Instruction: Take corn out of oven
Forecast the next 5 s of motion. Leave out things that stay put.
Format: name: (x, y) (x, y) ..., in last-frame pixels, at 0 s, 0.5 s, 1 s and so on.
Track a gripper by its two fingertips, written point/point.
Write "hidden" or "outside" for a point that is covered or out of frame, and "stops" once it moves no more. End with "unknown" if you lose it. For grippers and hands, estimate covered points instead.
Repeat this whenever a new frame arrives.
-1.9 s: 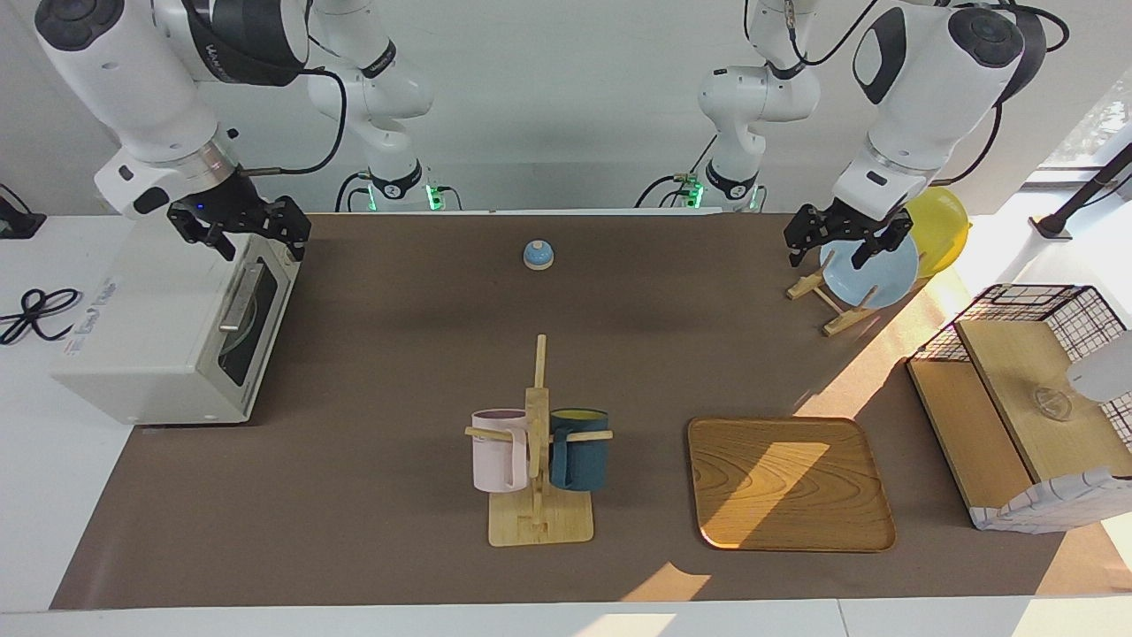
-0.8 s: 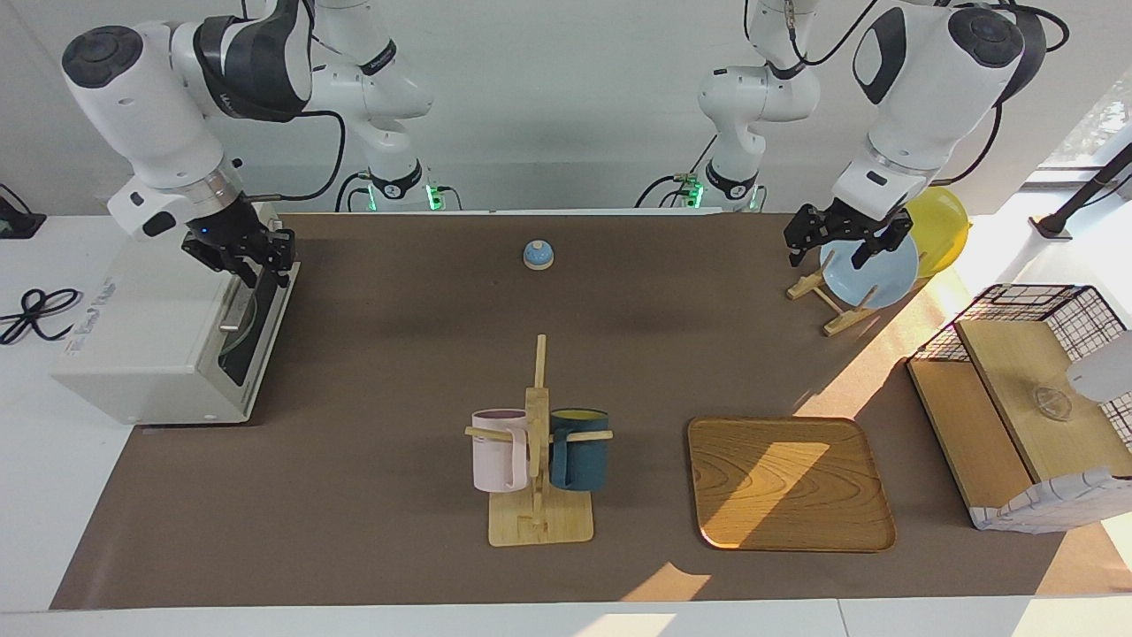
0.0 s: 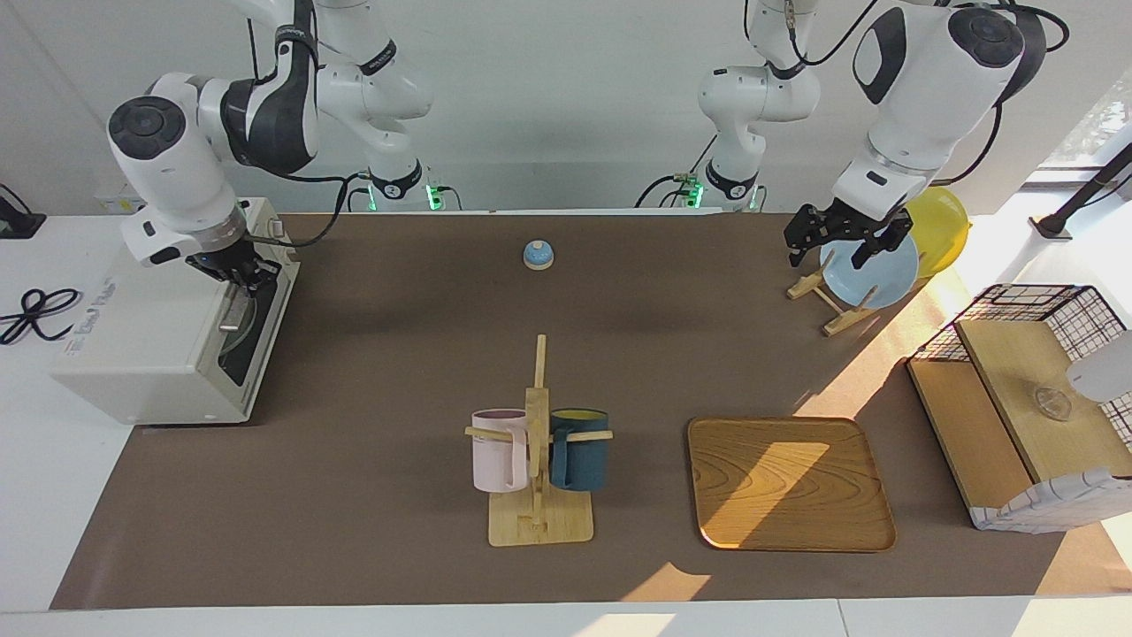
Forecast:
oven door with glass window: (251, 326) (251, 326) (269, 329) (293, 338) (307, 346) stops
pale green plate: hidden hidden (225, 320) (237, 322) (245, 324) (249, 326) (251, 326) (251, 326) (255, 326) (284, 331) (344, 336)
yellow corn cob: hidden hidden (218, 318) (234, 317) (247, 319) (253, 320) (255, 320) (255, 320) (263, 320) (292, 325) (329, 333)
robot's right gripper: (251, 292)/(252, 292) (237, 290)/(238, 291) (286, 302)/(286, 302) (343, 337)/(343, 337) (359, 353)/(359, 353) (360, 354)/(361, 354) (299, 316)/(316, 321) (296, 323)/(322, 328) (306, 325)/(321, 327) (343, 325)/(345, 325) (433, 316)/(434, 316)

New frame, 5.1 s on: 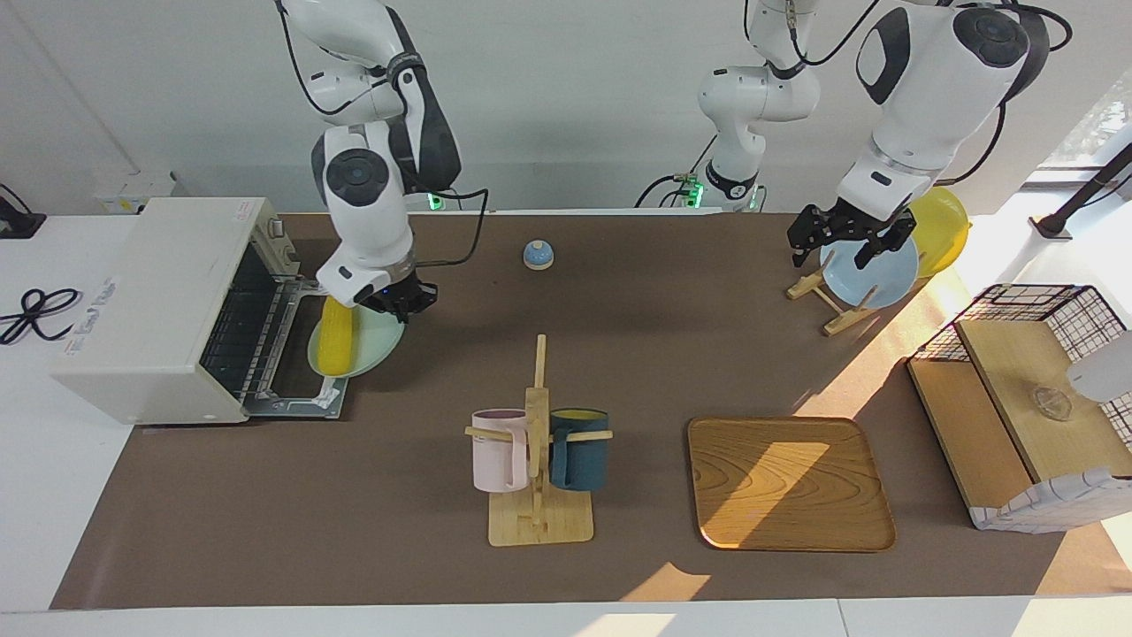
oven door with glass window: (309, 349) (309, 349) (309, 349) (309, 349) (309, 349) (309, 349) (308, 347) (286, 335) (251, 326) stops
pale green plate: (356, 336) (513, 343) (524, 350) stops
yellow corn cob: (336, 334) (490, 338) (513, 344) (528, 349) (517, 349) (526, 349) (527, 350) (531, 350) (532, 351) (535, 352) (647, 375)
robot's left gripper: (801, 263)/(859, 264) (803, 264)/(860, 264) (803, 265)/(861, 265) (780, 268)/(839, 270) (655, 284)/(708, 285) (550, 301)/(599, 303) (494, 332)/(541, 333) (509, 359)/(555, 358) (509, 358)/(552, 358) (518, 362)/(543, 360) (642, 382)/(671, 379)
robot's right gripper: (462, 316)/(464, 316) (560, 339)/(562, 339) (564, 345)/(575, 347) (467, 347)/(488, 350) (407, 355)/(407, 356) (366, 357)/(366, 357) (358, 357)/(359, 357) (320, 324)/(320, 324) (255, 294)/(256, 294) (272, 289)/(302, 289) (257, 276)/(318, 277)

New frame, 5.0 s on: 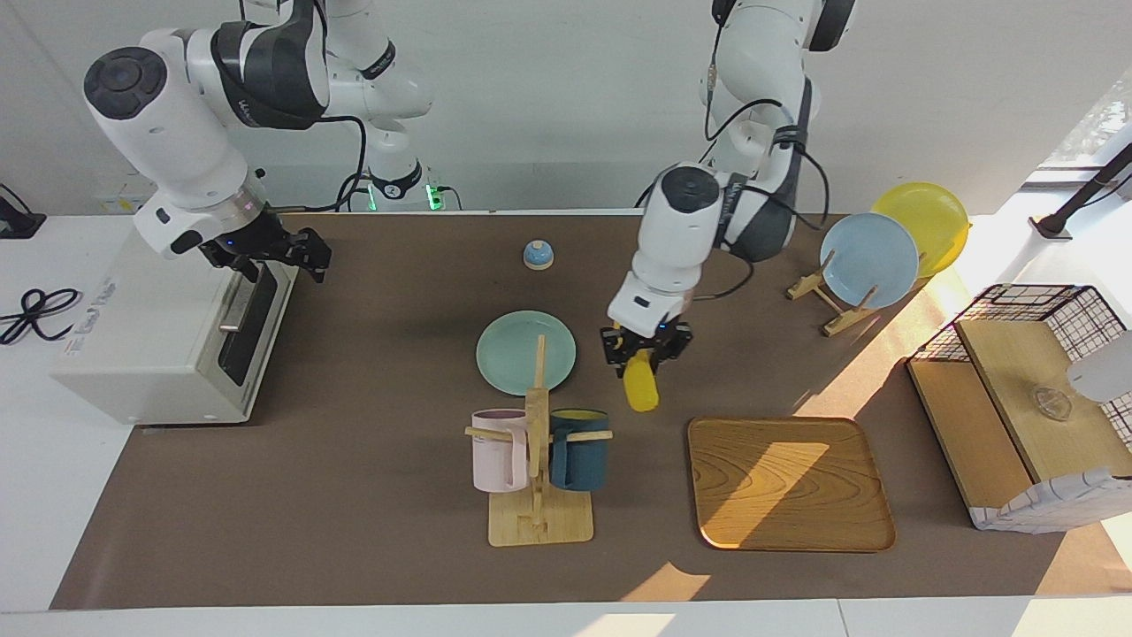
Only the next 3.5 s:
yellow corn cob: (637, 368) (740, 437) (790, 480) (784, 485) stops
robot's left gripper: (623, 377)/(651, 375) (755, 442)/(785, 439) (782, 495)/(810, 494) (773, 493)/(818, 493) (784, 465)/(841, 466) (809, 363)/(871, 364) (819, 251)/(882, 250) (801, 239)/(860, 237)

